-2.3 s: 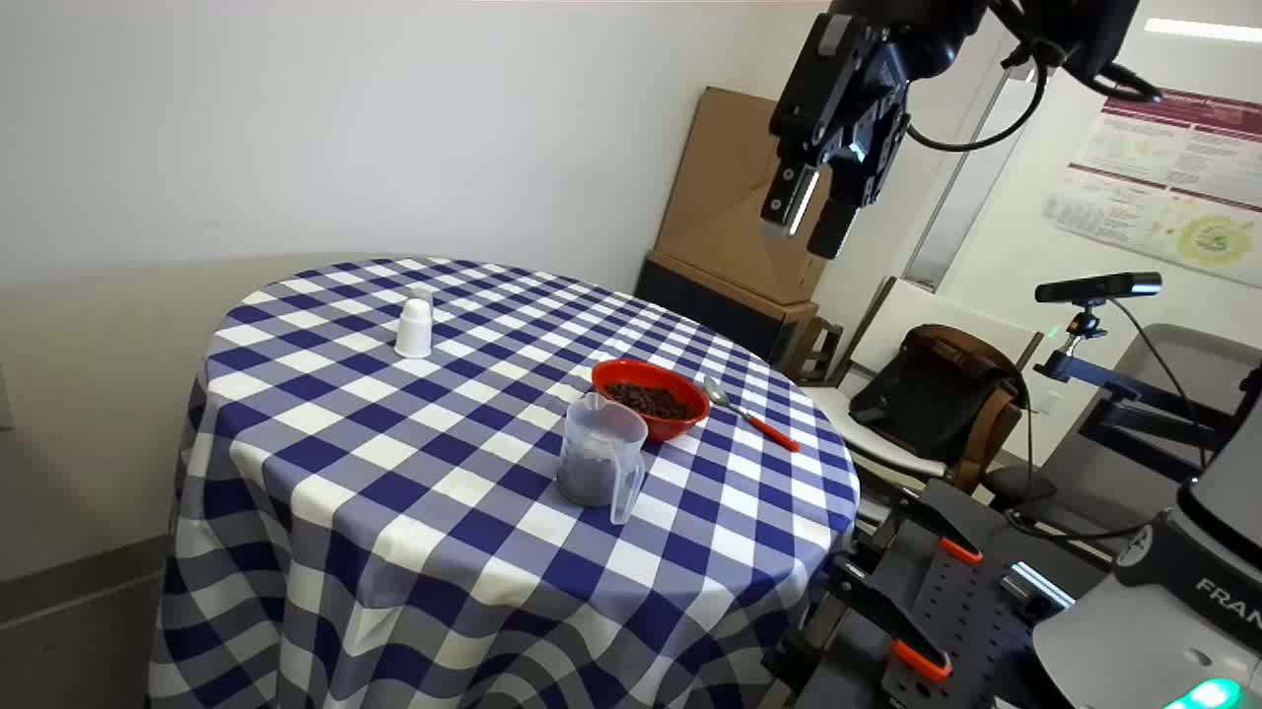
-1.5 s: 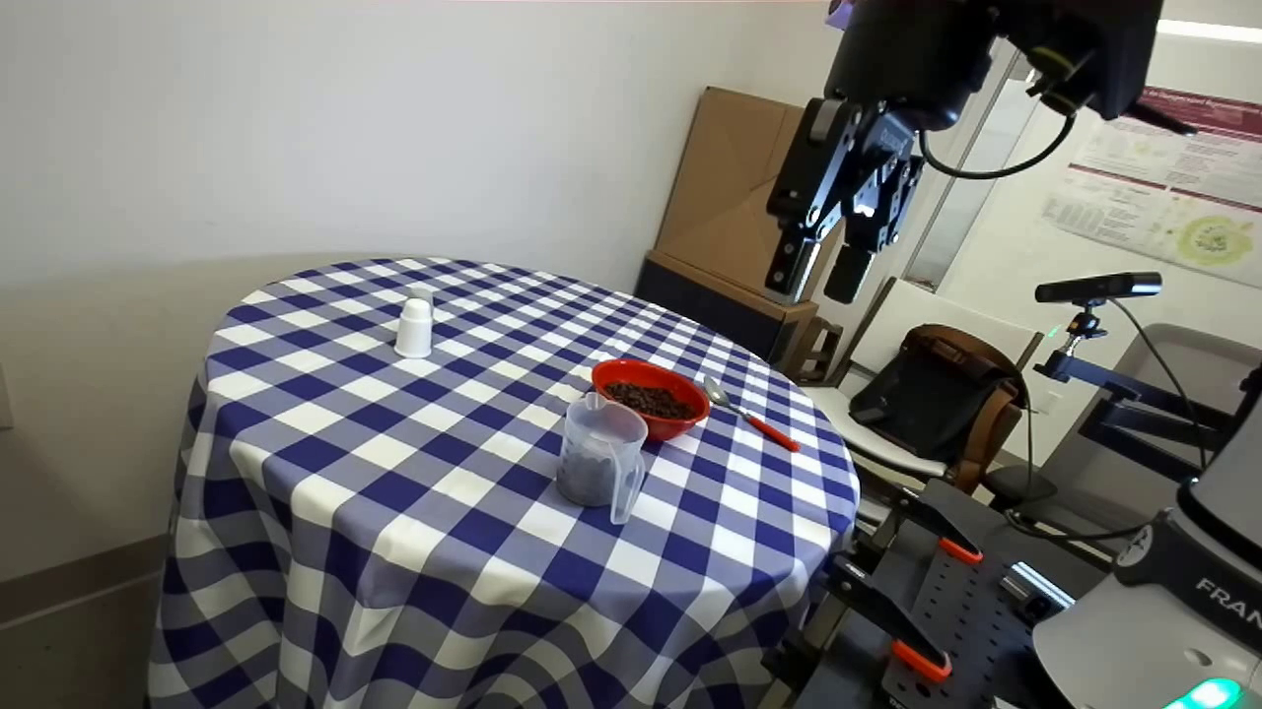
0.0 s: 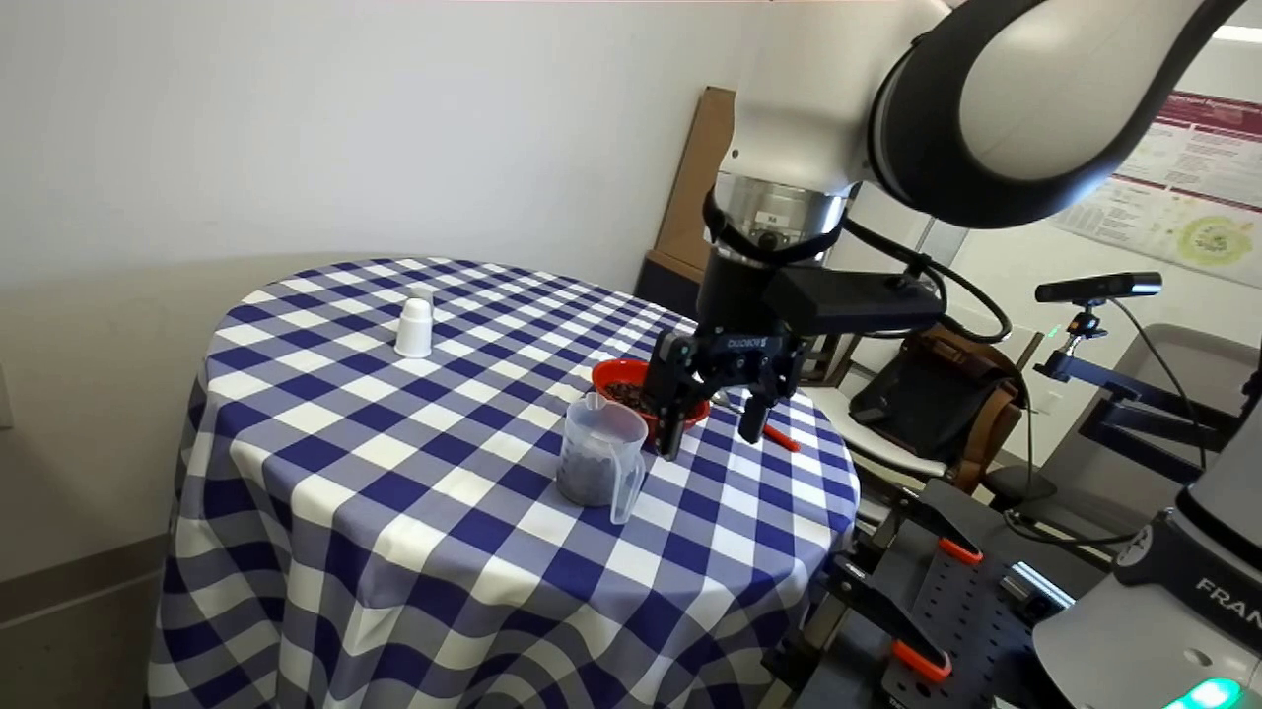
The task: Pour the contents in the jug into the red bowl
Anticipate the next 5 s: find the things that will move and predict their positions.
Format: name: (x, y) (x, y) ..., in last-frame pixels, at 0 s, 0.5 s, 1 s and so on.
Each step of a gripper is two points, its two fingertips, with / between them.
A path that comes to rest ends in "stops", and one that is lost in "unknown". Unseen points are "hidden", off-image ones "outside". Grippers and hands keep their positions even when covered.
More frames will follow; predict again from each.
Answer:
clear plastic measuring jug: (601, 453) (600, 452) (599, 452) (597, 451) (589, 443) (586, 415) (611, 379) (650, 341) (688, 303) (745, 284) (770, 276)
gripper: (739, 438)/(663, 453) (708, 445)/(626, 454) (670, 460)/(595, 465) (630, 478)/(603, 480) (621, 470)/(596, 472) (616, 435)/(590, 436) (676, 374)/(658, 380) (722, 318)/(714, 327) (751, 287)/(750, 294) (814, 262)/(816, 267) (826, 256)/(826, 262)

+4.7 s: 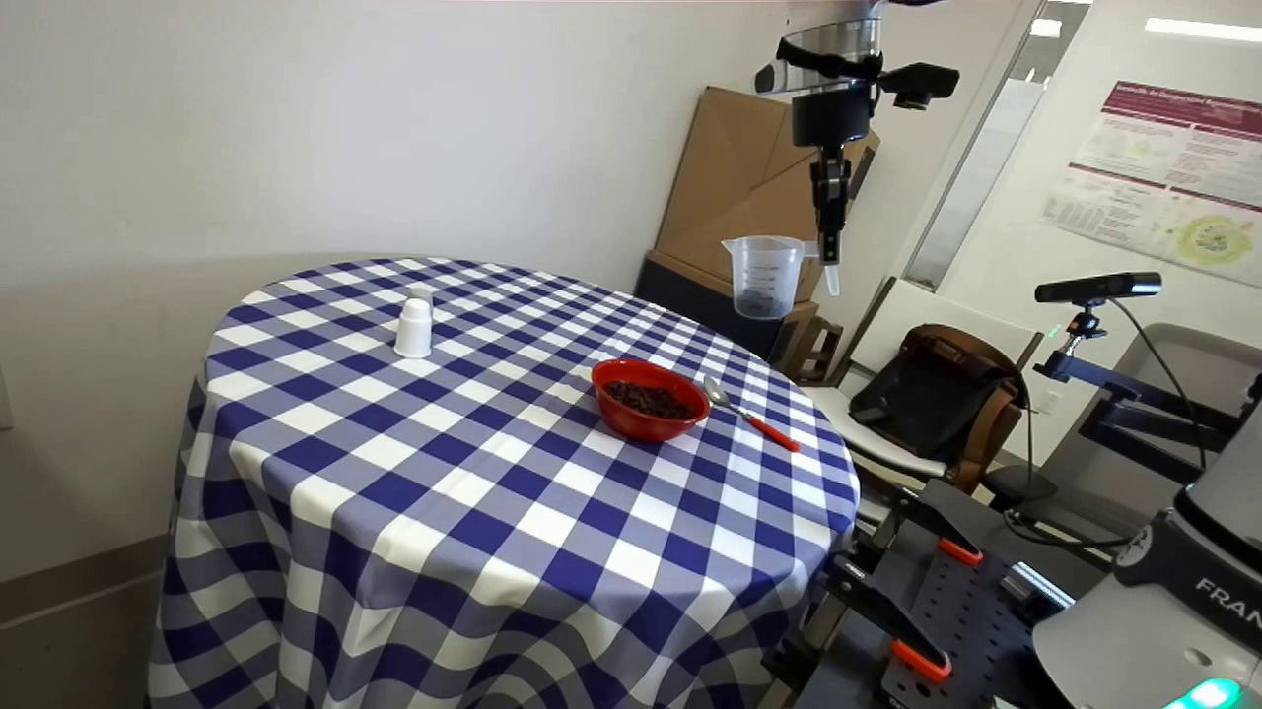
clear plastic measuring jug: (771, 276) (769, 277) (769, 301) (734, 306) (699, 310) (674, 310) (666, 300) (659, 290) (655, 276) (653, 260) (653, 248)
gripper: (826, 256)/(827, 262) (826, 257)/(826, 263) (825, 280)/(827, 286) (790, 298)/(793, 307) (740, 293)/(746, 303) (705, 266)/(715, 277) (686, 246)/(699, 257) (673, 244)/(689, 253) (663, 218)/(679, 227) (666, 205)/(682, 214) (670, 185)/(685, 194)

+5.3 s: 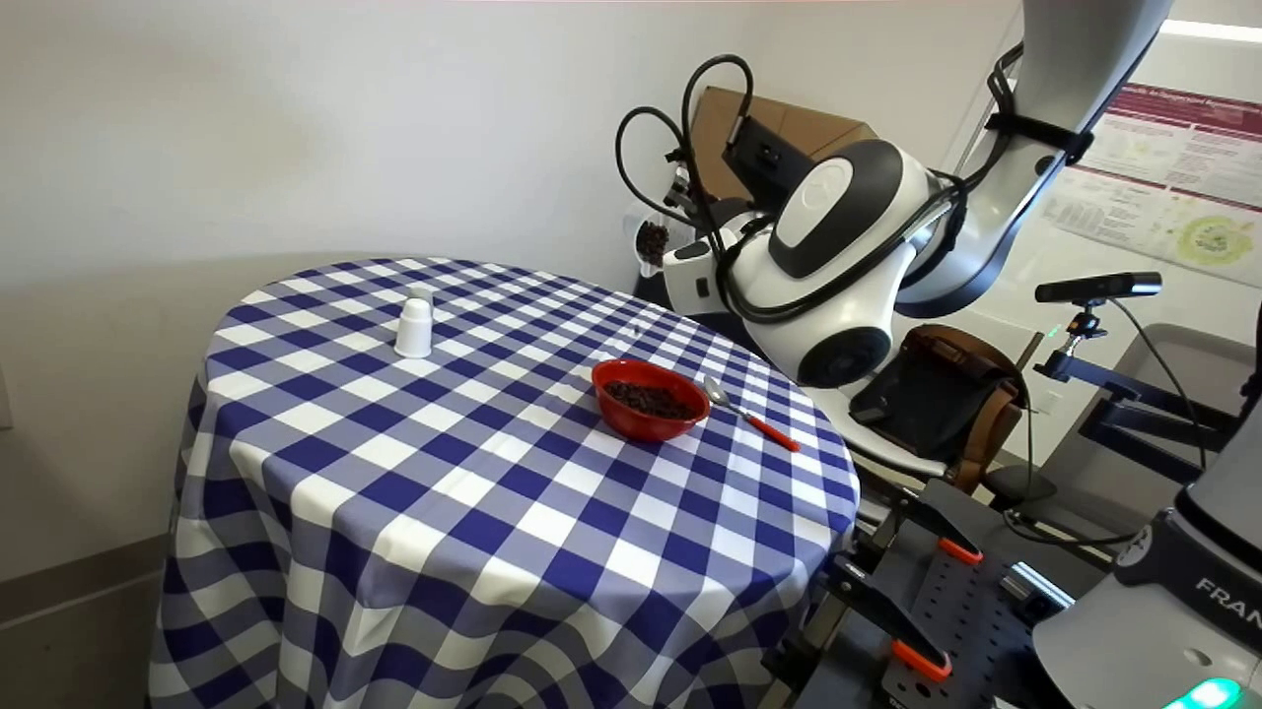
clear plastic measuring jug: (653, 240) (657, 238) (660, 246) (663, 248) (667, 245) (673, 243) (684, 244) (694, 266) hidden hidden hidden
gripper: (674, 180)/(688, 188) (675, 176)/(690, 184) (676, 183)/(691, 190) (675, 185)/(690, 192) (681, 188)/(696, 195) (683, 185)/(697, 192) (700, 194)/(714, 200) (714, 221)/(727, 231) (716, 240)/(728, 253) (723, 245)/(731, 261) (716, 238)/(721, 254)

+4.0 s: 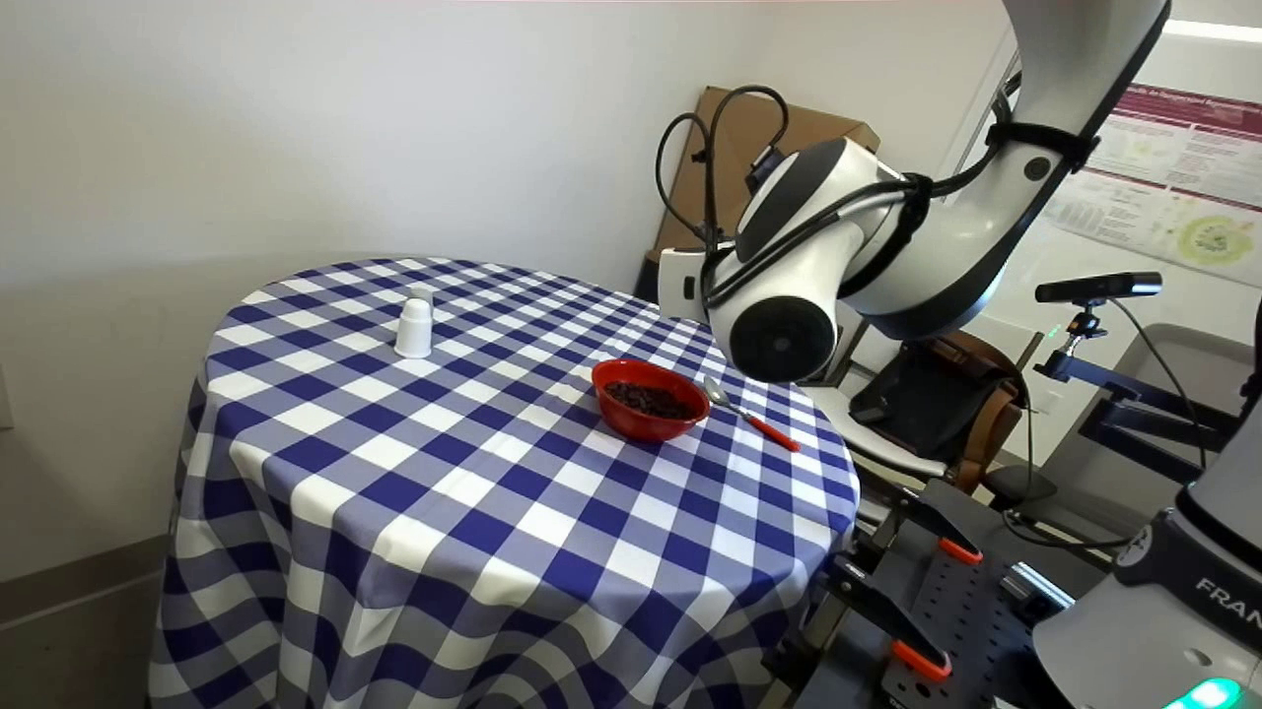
clear plastic measuring jug: hidden hidden hidden (643, 290) (598, 320) (552, 350) (534, 376) (556, 394) (569, 406) stops
gripper: (716, 240)/(728, 253) (723, 245)/(731, 261) (716, 238)/(721, 254) (700, 257)/(700, 270) (646, 311)/(639, 320) (575, 344)/(562, 350) (595, 379)/(583, 386) (614, 391)/(602, 398) (625, 402)/(611, 412) (635, 378)/(601, 401) (672, 297)/(632, 309)

